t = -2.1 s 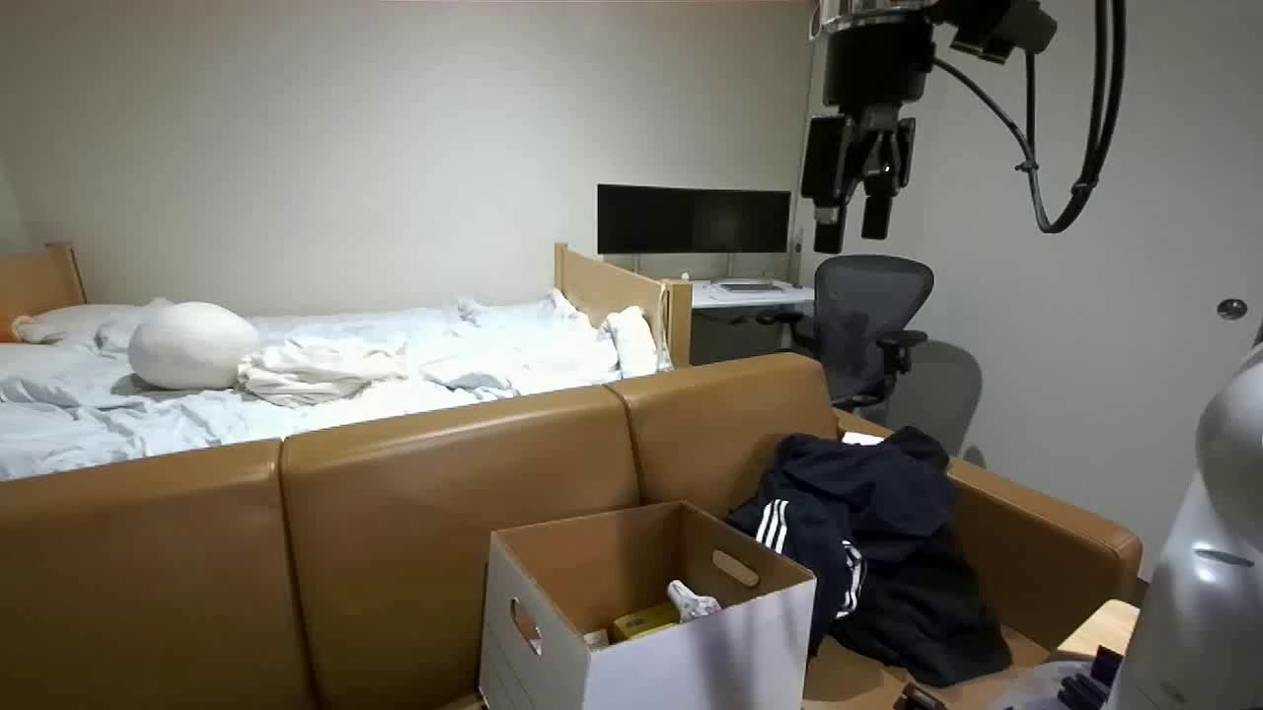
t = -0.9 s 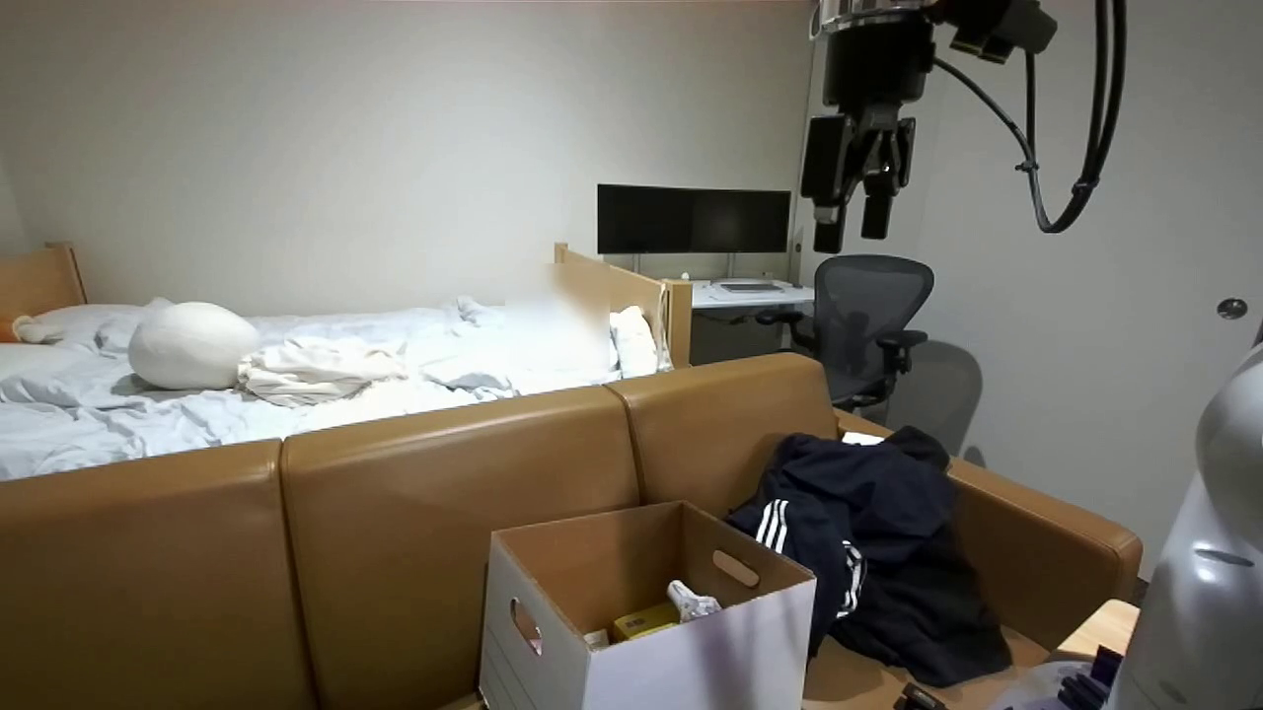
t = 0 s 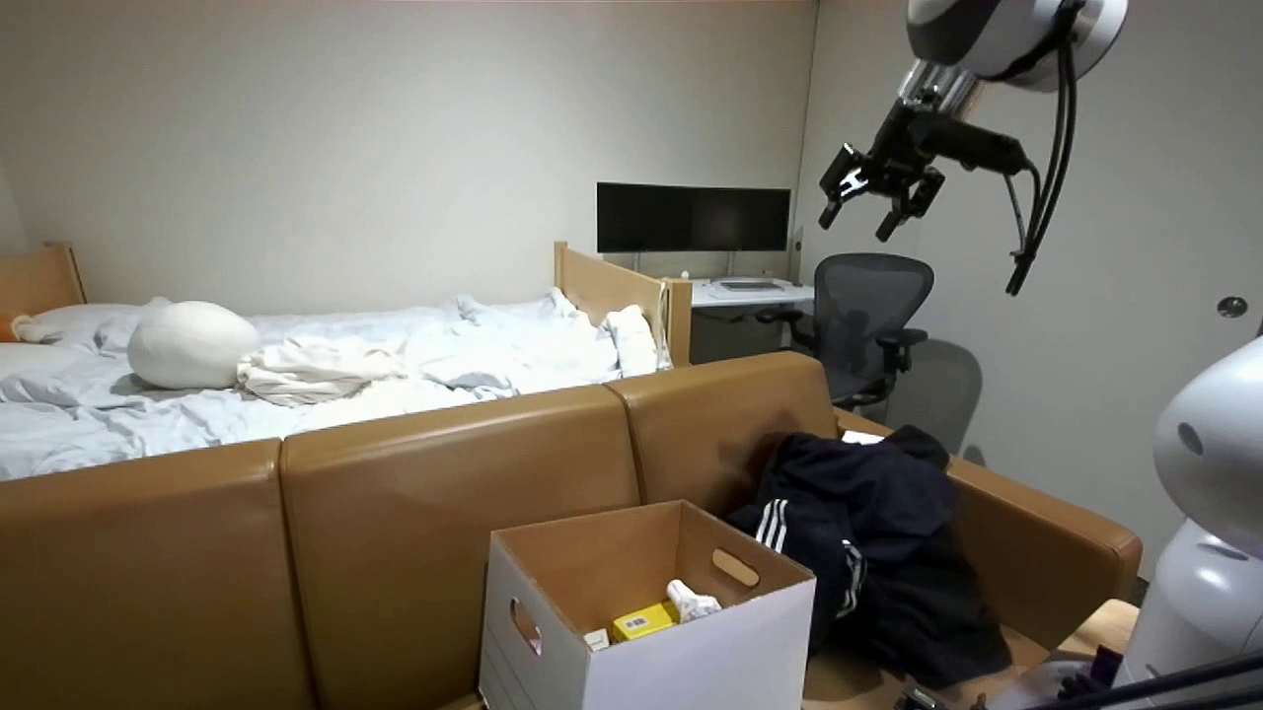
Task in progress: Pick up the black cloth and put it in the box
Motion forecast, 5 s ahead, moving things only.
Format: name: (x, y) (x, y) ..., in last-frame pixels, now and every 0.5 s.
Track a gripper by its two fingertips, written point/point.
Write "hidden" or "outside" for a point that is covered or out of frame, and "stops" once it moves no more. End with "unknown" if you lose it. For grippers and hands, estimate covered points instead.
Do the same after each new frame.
gripper: (878, 240)/(825, 228) (862, 286)/(808, 273) (856, 290)/(804, 275) (870, 351)/(820, 336) (859, 378)/(811, 363) (851, 389)/(803, 373) (840, 409)/(802, 390) (857, 435)/(821, 421) (861, 460)/(831, 446) (852, 479)/(824, 463) (839, 478)/(822, 469)

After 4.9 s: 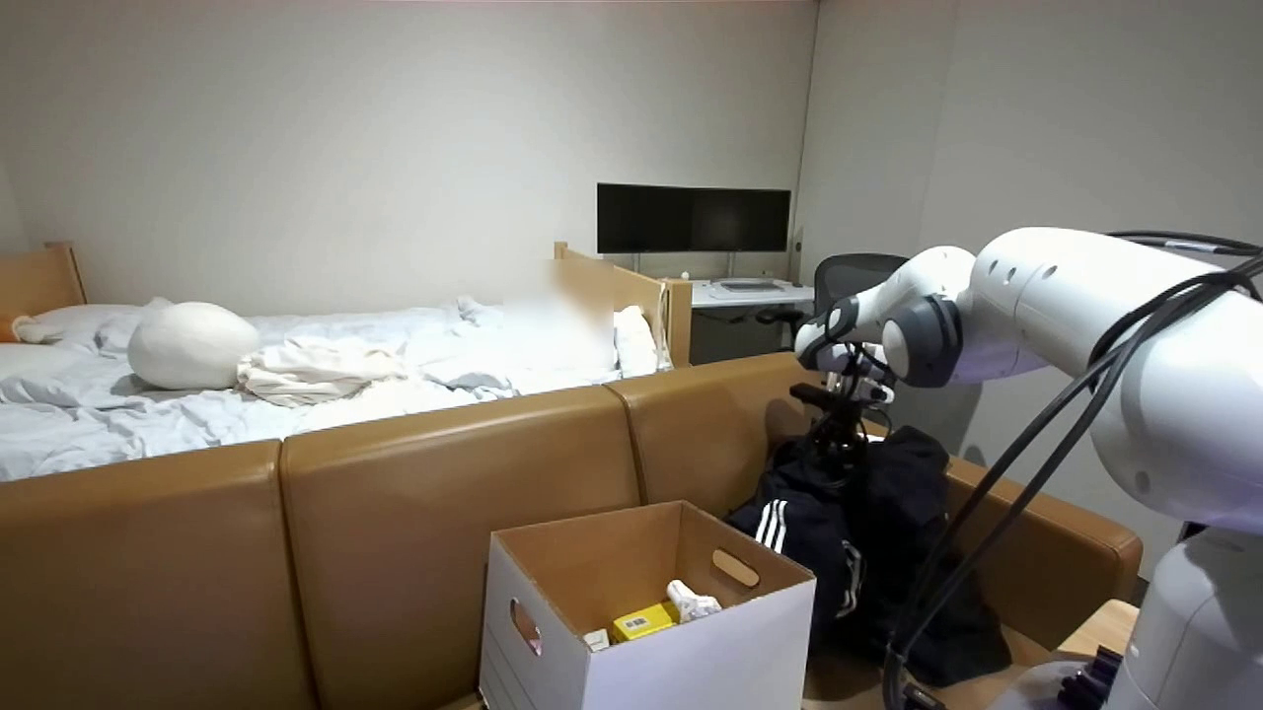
black garment with white stripes: (833, 523) (833, 523) (833, 521) (834, 516) (836, 503) (841, 483) (847, 461) (857, 434) (874, 402) (886, 373) (891, 340)
gripper: (842, 479)/(821, 467) (830, 474)/(823, 470) (835, 460)/(834, 460) (843, 427)/(842, 427) (860, 380)/(859, 380) (879, 333)/(878, 333) (890, 292)/(889, 292) (906, 244)/(905, 244) (927, 172)/(926, 172) (934, 161)/(933, 161) (935, 106)/(934, 106)

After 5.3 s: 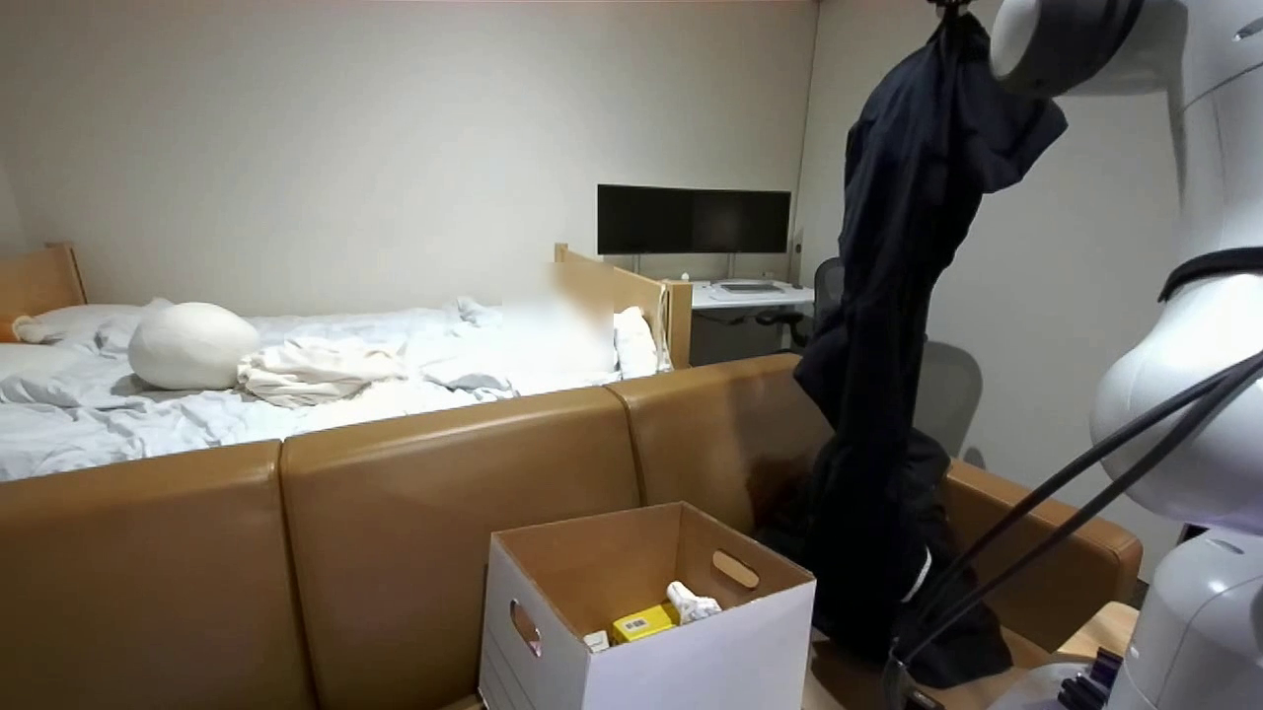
black garment with white stripes: (894, 321) (898, 297) (803, 265) (739, 237) (724, 239) (722, 235) (741, 242) (774, 269) (699, 312) (689, 328) (679, 350)
gripper: (948, 36)/(947, 36) outside outside outside outside outside outside outside outside (699, 24)/(698, 24) (689, 73)/(688, 74)

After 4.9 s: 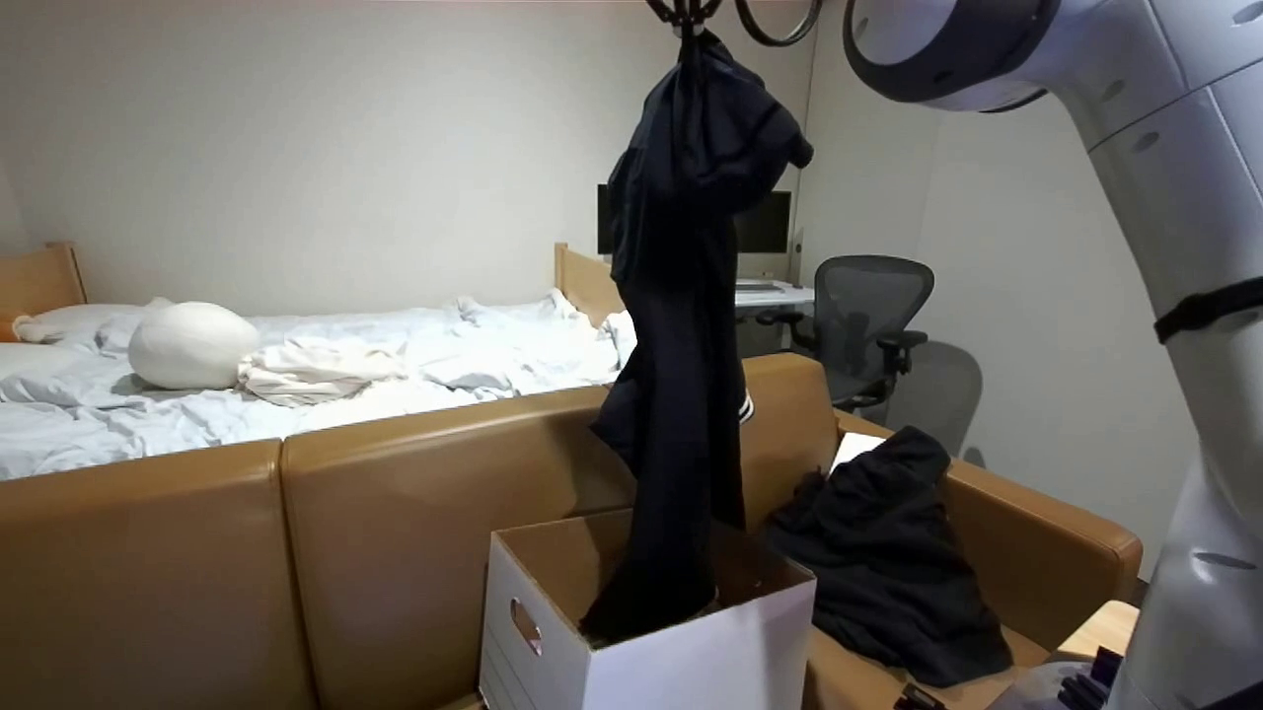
black garment with white stripes: (683, 339) (671, 381) (665, 438) (684, 475) (690, 496) (694, 508) (687, 536) (657, 583) stops
gripper: (692, 59)/(690, 59) (674, 131)/(672, 131) (671, 256)/(670, 256) (697, 324)/(696, 324) (704, 352)/(703, 352) (716, 361)/(715, 361) (726, 347)/(720, 359) (734, 296)/(716, 323) (751, 246)/(715, 271) (786, 221)/(737, 227) (821, 194)/(766, 179)

